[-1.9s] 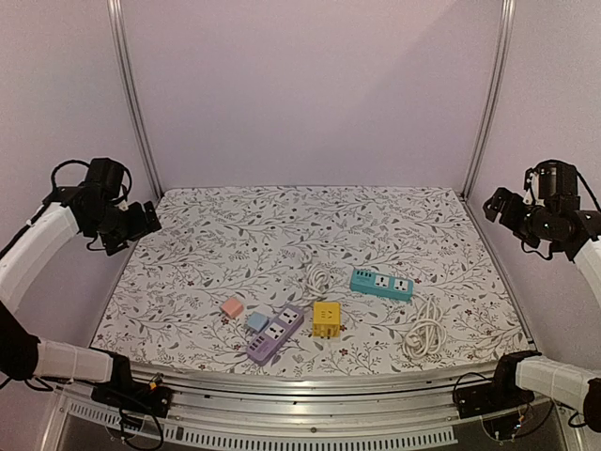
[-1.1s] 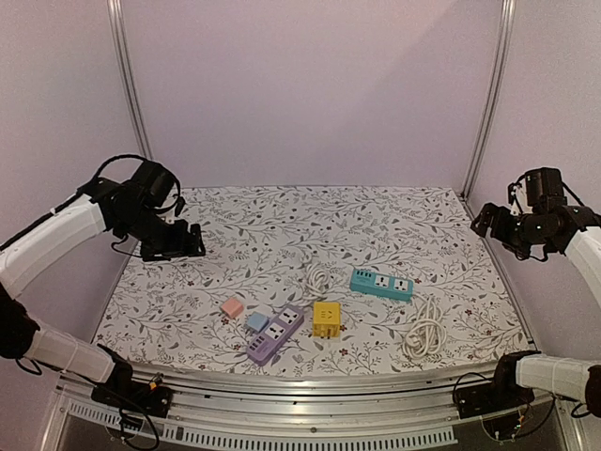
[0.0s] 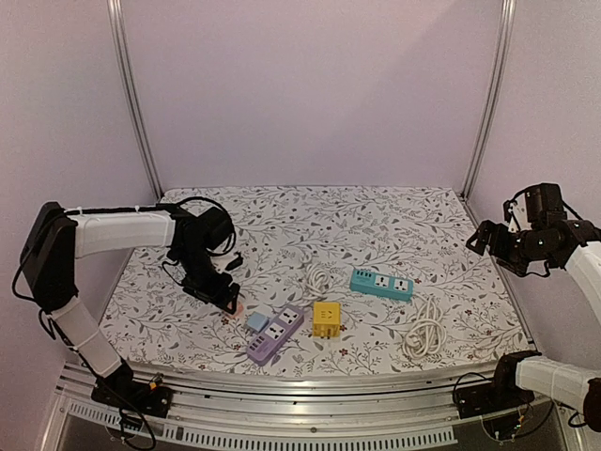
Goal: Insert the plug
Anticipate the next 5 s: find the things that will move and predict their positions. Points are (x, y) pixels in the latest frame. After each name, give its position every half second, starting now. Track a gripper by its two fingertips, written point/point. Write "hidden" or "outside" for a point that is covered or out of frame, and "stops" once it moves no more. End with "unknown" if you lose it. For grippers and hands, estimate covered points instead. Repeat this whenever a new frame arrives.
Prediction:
pink plug adapter: (232, 307) (233, 307) (235, 307) (236, 307) (239, 284) (289, 243) (337, 247) (381, 253) (384, 257) stops
robot's left gripper: (210, 303)/(234, 313) (216, 305)/(236, 316) (221, 307)/(238, 317) (222, 311)/(235, 318) (227, 292)/(240, 299) (273, 248)/(287, 256) (342, 252)/(356, 262) (367, 258)/(380, 268) (370, 260)/(382, 271) (369, 262)/(381, 274) (360, 255)/(383, 279)
robot's right gripper: (468, 243)/(497, 259) (467, 244)/(496, 260) (467, 244)/(496, 260) (466, 249)/(495, 266) (467, 250)/(495, 268) (452, 229)/(477, 253) (422, 225)/(443, 255) (391, 229)/(411, 257) (374, 240)/(388, 259) (374, 250)/(383, 261) (374, 257)/(380, 263)

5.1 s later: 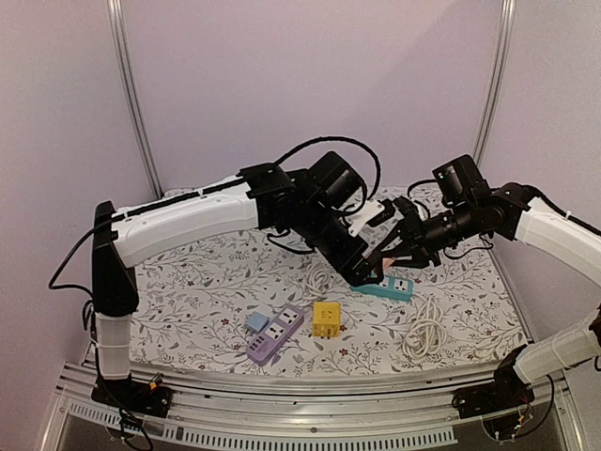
pink plug adapter: (384, 261) (390, 250) (392, 255) (387, 271) (383, 275) (381, 276) (381, 275) (383, 275) (385, 275) (381, 273) (375, 267)
teal power strip: (381, 285) (381, 285) (381, 285) (381, 285) (381, 285) (381, 285) (381, 285) (382, 283) (383, 283) (380, 280) (374, 274)
robot's left gripper: (355, 254)/(381, 281) (292, 249)/(323, 278) (261, 267)/(294, 291) (249, 271)/(284, 292) (245, 271)/(280, 292) (244, 270)/(279, 291) (248, 274)/(282, 296) (250, 273)/(284, 296) (255, 273)/(288, 296) (256, 275)/(290, 298) (250, 271)/(285, 291)
robot's right gripper: (375, 255)/(381, 261) (386, 247)/(393, 246) (388, 257)/(393, 251) (385, 273)/(388, 266) (380, 282)/(381, 274) (379, 278)/(381, 270) (380, 277)/(381, 269) (381, 277)/(383, 269) (384, 277)/(386, 269) (380, 277)/(382, 269) (373, 270)/(376, 263)

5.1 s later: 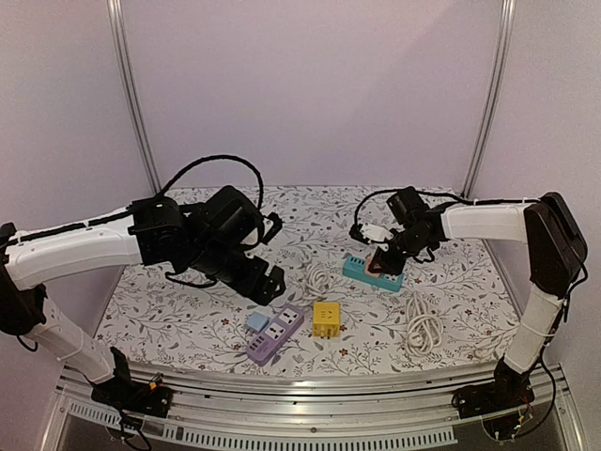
robot's left gripper: (248, 271)/(283, 290) (228, 283)/(264, 295) (228, 288)/(264, 300) (230, 288)/(265, 300) (228, 297)/(261, 309) (229, 315)/(258, 328) (235, 318)/(262, 332) (233, 327)/(257, 339) (246, 324)/(266, 334) (243, 327)/(262, 338) (247, 327)/(260, 335)
robot's right gripper: (372, 269)/(376, 262) (372, 270)/(377, 264) (378, 275)/(385, 265) (377, 269)/(394, 242) (387, 246)/(408, 218) (400, 253)/(425, 226) (408, 258)/(434, 232) (408, 258)/(435, 232) (411, 260)/(438, 234) (414, 261)/(441, 237) (414, 261)/(442, 238)

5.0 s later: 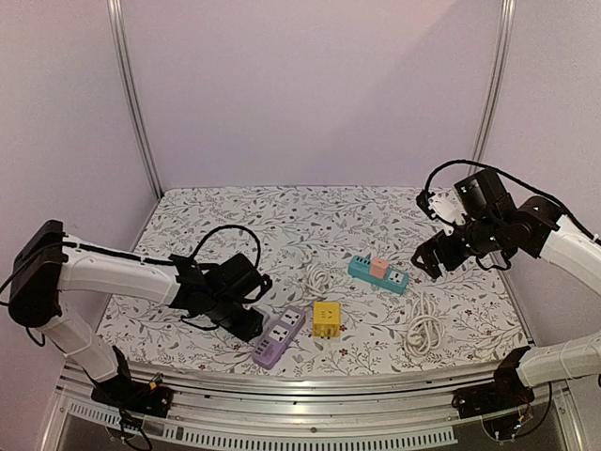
light blue plug adapter: (259, 320) (267, 272) (311, 257) (334, 256) (349, 260) (357, 258) (362, 258) (363, 258) (365, 258) (373, 252) (396, 242)
robot's left gripper: (246, 324)/(260, 332) (255, 280)/(269, 289) (300, 264)/(313, 274) (324, 260)/(332, 274) (340, 261)/(345, 277) (349, 255)/(354, 272) (352, 257)/(357, 273) (352, 257)/(357, 274) (351, 244)/(365, 283) (333, 230)/(352, 270) (284, 216)/(314, 252)
robot's right gripper: (414, 260)/(443, 239) (400, 234)/(434, 233) (366, 237)/(396, 255) (358, 242)/(384, 265) (352, 240)/(373, 265) (349, 245)/(368, 267) (349, 252)/(363, 268) (353, 258)/(359, 265) (354, 259)/(361, 265) (364, 252)/(371, 255) (389, 246)/(394, 241)

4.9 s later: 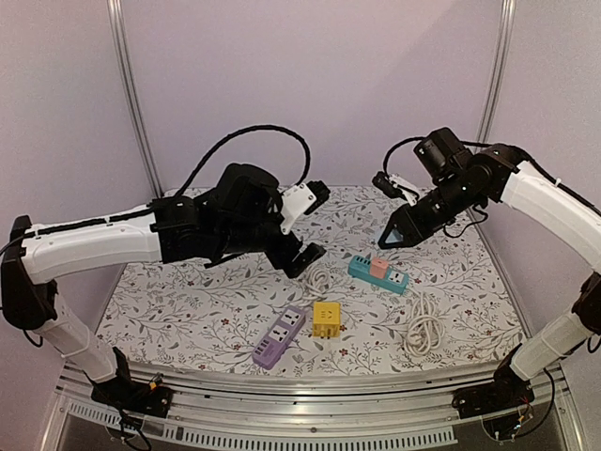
light blue plug adapter: (392, 238) (407, 255) (403, 259) (399, 262) (399, 262) (402, 268) (399, 271) stops
robot's left gripper: (295, 216)/(323, 253) (255, 224)/(286, 258) (232, 235)/(264, 267) (224, 245)/(257, 275) (222, 246)/(255, 276) (224, 248)/(257, 278) (225, 249)/(257, 279) (228, 252)/(259, 282) (231, 254)/(262, 284) (233, 253)/(264, 284) (239, 252)/(270, 282)
robot's right gripper: (381, 245)/(387, 242) (400, 264)/(404, 257) (400, 268)/(404, 262) (396, 269)/(400, 263) (396, 269)/(400, 262) (400, 274)/(404, 267) (397, 277)/(401, 270) (397, 278)/(401, 271) (400, 283)/(403, 276) (398, 284)/(402, 277) (395, 284)/(399, 276)

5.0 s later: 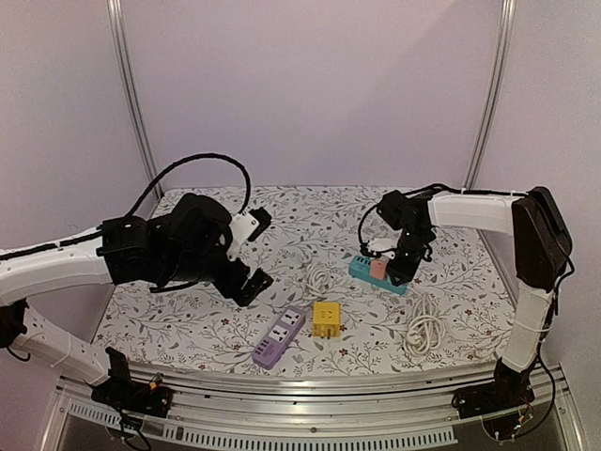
yellow cube socket adapter: (326, 319) (326, 319) (326, 319) (326, 319) (326, 319) (326, 319) (338, 313) (353, 307) (378, 297) (397, 292) (395, 296)
robot's left gripper: (239, 251)/(271, 282) (247, 234)/(282, 259) (276, 255)/(310, 274) (310, 286)/(347, 299) (302, 312)/(340, 321) (314, 325)/(342, 329) (314, 318)/(339, 326) (335, 307)/(355, 325) (359, 292)/(375, 315) (380, 289)/(394, 314) (379, 292)/(389, 320)
robot's right gripper: (395, 284)/(399, 276) (389, 286)/(404, 261) (400, 245)/(428, 222) (414, 243)/(451, 235) (419, 249)/(457, 242) (421, 262)/(458, 252) (417, 262)/(453, 254) (401, 263)/(431, 274) (397, 255)/(421, 281) (398, 285)/(420, 303) (393, 288)/(412, 304)

